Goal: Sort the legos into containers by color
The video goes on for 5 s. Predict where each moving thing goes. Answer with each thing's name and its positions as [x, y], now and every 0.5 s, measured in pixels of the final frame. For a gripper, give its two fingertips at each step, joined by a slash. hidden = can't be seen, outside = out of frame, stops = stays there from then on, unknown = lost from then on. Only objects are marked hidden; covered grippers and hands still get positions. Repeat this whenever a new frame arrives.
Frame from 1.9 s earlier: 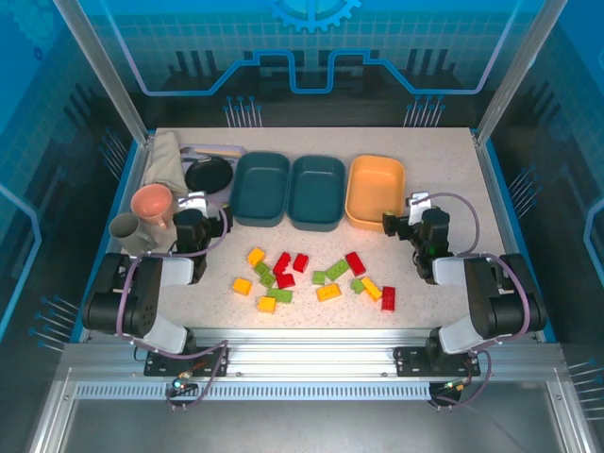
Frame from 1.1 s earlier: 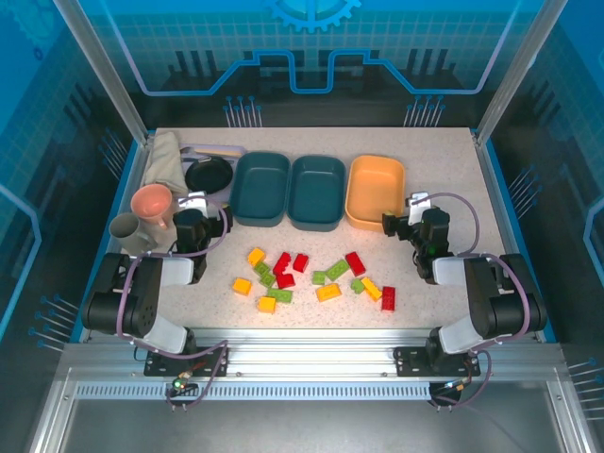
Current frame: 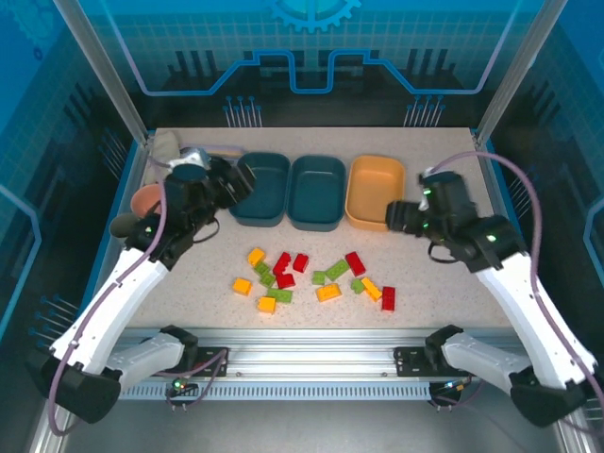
long red lego brick: [388, 298] [388, 298] [388, 298] [385, 299] hidden hidden hidden [366, 195] stops
long yellow lego brick: [371, 289] [371, 289] [371, 289] [367, 286] [361, 283] stops
small green lego brick: [357, 285] [357, 285] [357, 285] [357, 286] [344, 301] [337, 310] stops
robot's left gripper: [216, 188]/[246, 173] [266, 276]/[298, 280] [269, 285]/[301, 290] [272, 285]/[303, 290] [274, 284]/[305, 289] [280, 257]/[312, 256] [293, 183]/[323, 171] [305, 177]/[335, 167] [247, 228]/[276, 215] [241, 262]/[263, 241] [246, 267]/[262, 249]
robot's right gripper: [395, 211]/[425, 214] [384, 310]/[407, 310] [378, 303]/[397, 305] [377, 301]/[392, 302] [379, 302]/[390, 303] [380, 246]/[391, 247] [369, 198]/[378, 200] [361, 193]/[377, 196] [329, 195]/[350, 190] [295, 265]/[316, 249] [291, 264]/[312, 249]

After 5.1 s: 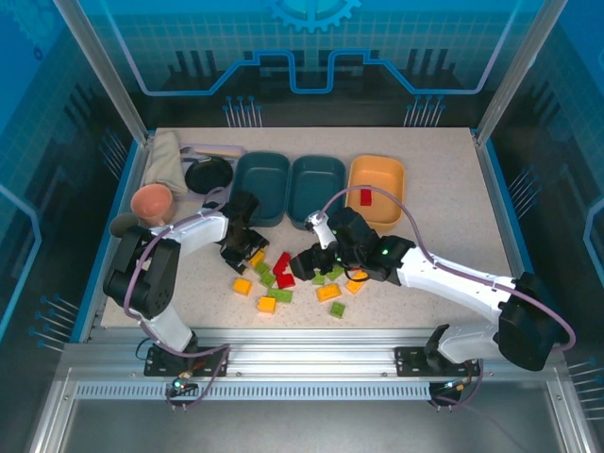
small green lego brick: [337, 310] [337, 310] [337, 310] [337, 310] [337, 310] [337, 310] [337, 310] [337, 310] hidden hidden [313, 203]
small yellow lego brick: [256, 257] [251, 253] [257, 191] [262, 194] [261, 194] [261, 194] [261, 194] [261, 194] [261, 194] hidden [261, 194]
robot's left gripper: [247, 268]/[261, 252] [245, 259]/[255, 249] [249, 194]/[260, 186] [253, 198]/[269, 190] [247, 186]/[268, 174] [251, 242]/[282, 235] [241, 280]/[267, 276] [240, 284]/[266, 280] [243, 277]/[269, 271] [246, 208]/[271, 190] [247, 186]/[271, 166]
robot's right gripper: [292, 263]/[313, 248] [293, 260]/[315, 246] [300, 196]/[325, 192] [310, 191]/[335, 193] [330, 212]/[355, 216] [331, 285]/[359, 286] [327, 307]/[353, 314] [329, 307]/[345, 314] [321, 289]/[332, 291] [308, 215]/[318, 217] [309, 202]/[318, 203]

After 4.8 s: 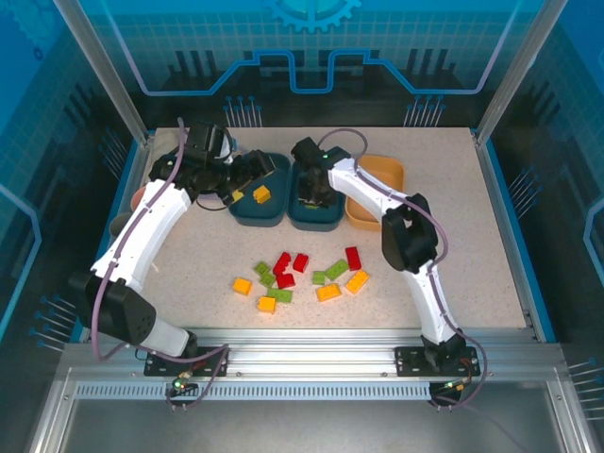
small yellow lego brick: [242, 286] [242, 286] [242, 286] [242, 286] [242, 278] [245, 246] [250, 214] [255, 206] [254, 210] [253, 210] hidden
robot's left gripper: [246, 190]/[270, 171] [247, 186]/[271, 167] [238, 203]/[262, 183] [224, 283]/[244, 259] [235, 295]/[248, 273] [241, 286]/[246, 277] [242, 217]/[249, 210] [251, 205]/[258, 199] [245, 213]/[260, 204] [256, 195]/[281, 182] [265, 236]/[291, 226]
robot's right gripper: [307, 203]/[316, 205] [307, 204]/[323, 206] [307, 173]/[327, 176] [294, 269]/[319, 247] [296, 277]/[319, 253] [296, 277]/[319, 253] [303, 234]/[331, 218] [310, 207]/[341, 199] [332, 217]/[363, 215] [342, 244]/[365, 242] [345, 253]/[362, 252]

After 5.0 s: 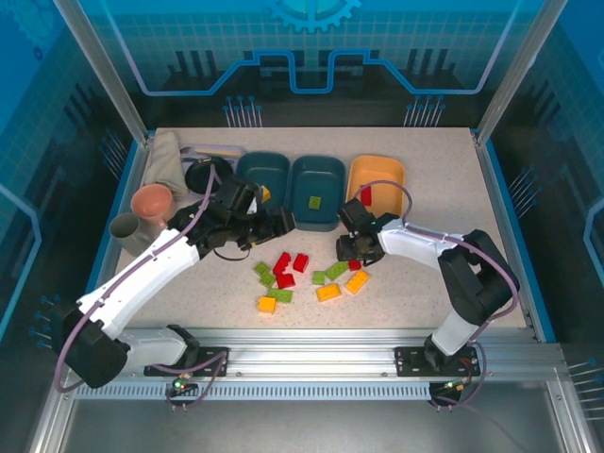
long red lego brick: [353, 259] [356, 254] [378, 202] [380, 201] [379, 202] hidden [378, 203] [378, 203] [378, 203] hidden hidden
small green lego brick: [261, 269] [261, 269] [261, 269] [261, 269] [261, 269] [261, 269] [261, 269] [260, 268] [260, 267] [289, 197] [307, 207]
robot's left gripper: [265, 236]/[291, 226] [270, 236]/[295, 226] [282, 216]/[307, 205] [306, 197]/[331, 187] [304, 200]/[330, 191] [264, 221]/[289, 207] [247, 274]/[266, 254] [253, 274]/[267, 260] [255, 275]/[263, 267] [283, 195]/[292, 189] [303, 208]/[313, 205]
robot's right gripper: [345, 253]/[362, 252] [350, 252]/[360, 252] [371, 197]/[381, 199] [375, 194]/[384, 196] [370, 190]/[389, 194] [349, 181]/[371, 182] [291, 264]/[316, 245] [290, 264]/[315, 245] [292, 263]/[317, 246] [333, 204]/[363, 202] [342, 190]/[370, 196]

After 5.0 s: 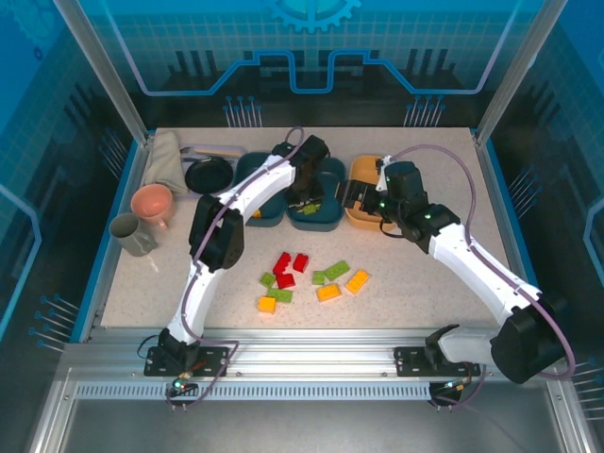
small red lego brick: [300, 262] [300, 262] [300, 262] [300, 262] [300, 262] [303, 265] [313, 250] [356, 210] [364, 208] [360, 211] hidden
robot's left gripper: [303, 209]/[313, 206] [299, 215]/[316, 210] [296, 185]/[319, 177] [239, 245]/[266, 234] [223, 270]/[248, 258] [223, 273]/[247, 262] [231, 272]/[254, 260] [283, 231]/[308, 223] [314, 208]/[340, 201] [307, 218]/[333, 212] [253, 259]/[278, 245]
robot's right gripper: [342, 189]/[370, 196] [344, 194]/[372, 201] [351, 203]/[381, 208] [309, 244]/[338, 241] [298, 255]/[319, 261] [296, 260]/[312, 265] [305, 257]/[314, 260] [364, 199]/[373, 202] [359, 205]/[367, 208] [354, 203]/[371, 211] [335, 197]/[357, 198]

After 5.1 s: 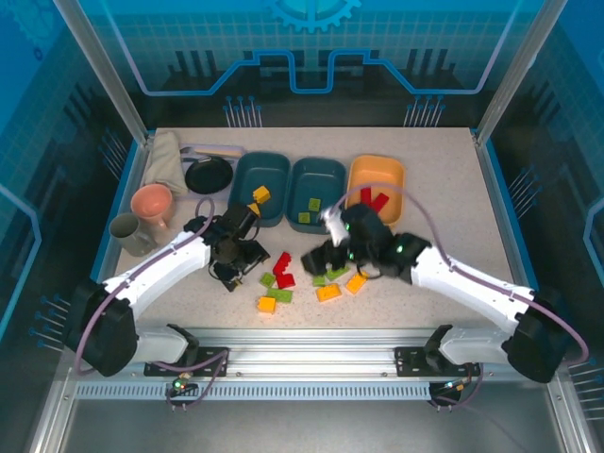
small green lego brick: [267, 279] [267, 279] [281, 252] [295, 224] [314, 209] [323, 216] [326, 220] stops
long red lego brick: [281, 263] [281, 263] [282, 264] [283, 264] [284, 264] [284, 264] [284, 264] [284, 264] [284, 264] [307, 240] [339, 206]
robot's left gripper: [241, 282]/[262, 263] [254, 287]/[269, 269] [263, 287]/[272, 276] [267, 246]/[275, 238] [308, 208]/[318, 204] [314, 219]/[328, 216] [306, 207]/[329, 201] [225, 252]/[251, 239] [208, 274]/[233, 261] [216, 273]/[240, 260] [270, 226]/[294, 216]
robot's right gripper: [304, 257]/[327, 243] [301, 277]/[322, 259] [301, 276]/[322, 258] [322, 228]/[348, 219] [335, 201]/[362, 201] [339, 198]/[365, 200] [340, 207]/[366, 207] [282, 253]/[305, 246] [275, 267]/[292, 263] [282, 263]/[289, 261] [351, 188]/[359, 189]

